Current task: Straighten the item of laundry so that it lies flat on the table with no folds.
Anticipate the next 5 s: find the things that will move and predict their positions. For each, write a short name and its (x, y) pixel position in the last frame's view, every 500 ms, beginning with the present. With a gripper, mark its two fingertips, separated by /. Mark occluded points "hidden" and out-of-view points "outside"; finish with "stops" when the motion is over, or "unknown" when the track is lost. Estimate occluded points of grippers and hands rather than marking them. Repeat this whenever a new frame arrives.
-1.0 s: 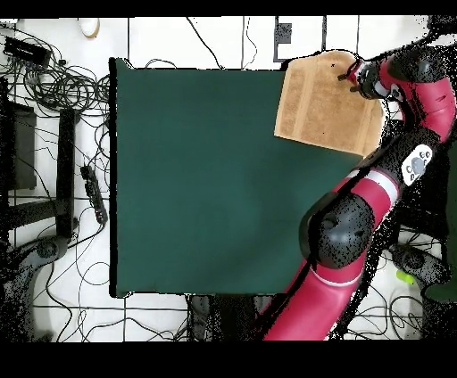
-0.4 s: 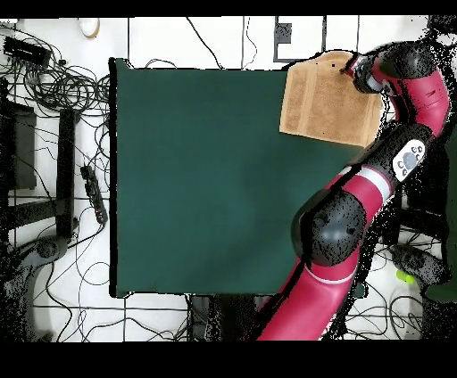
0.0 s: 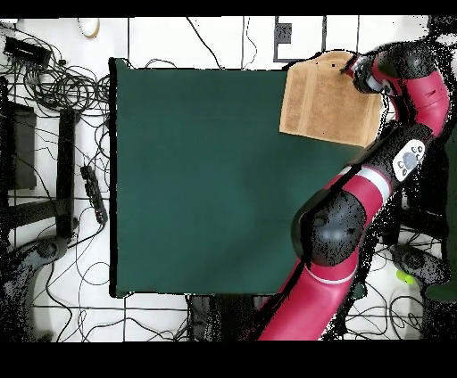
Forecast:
gripper: (348, 69)/(358, 77) (348, 69)/(358, 77) (348, 70)/(357, 78) (349, 69)/(358, 78) (349, 69)/(357, 78) (345, 68)/(353, 77) (339, 63)/(346, 73) (332, 59)/(339, 69) (323, 58)/(330, 68) (328, 41)/(336, 50) (317, 36)/(324, 47)

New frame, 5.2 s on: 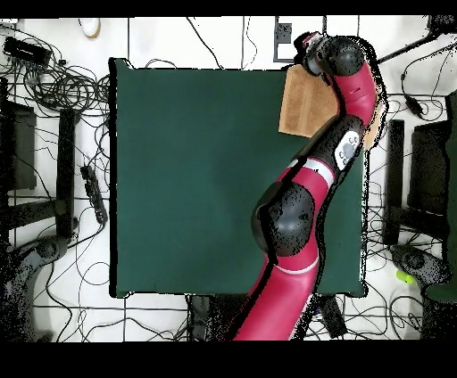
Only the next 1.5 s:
gripper: (309, 40)/(316, 51) (305, 51)/(312, 62) (311, 53)/(319, 64) (304, 66)/(313, 78)

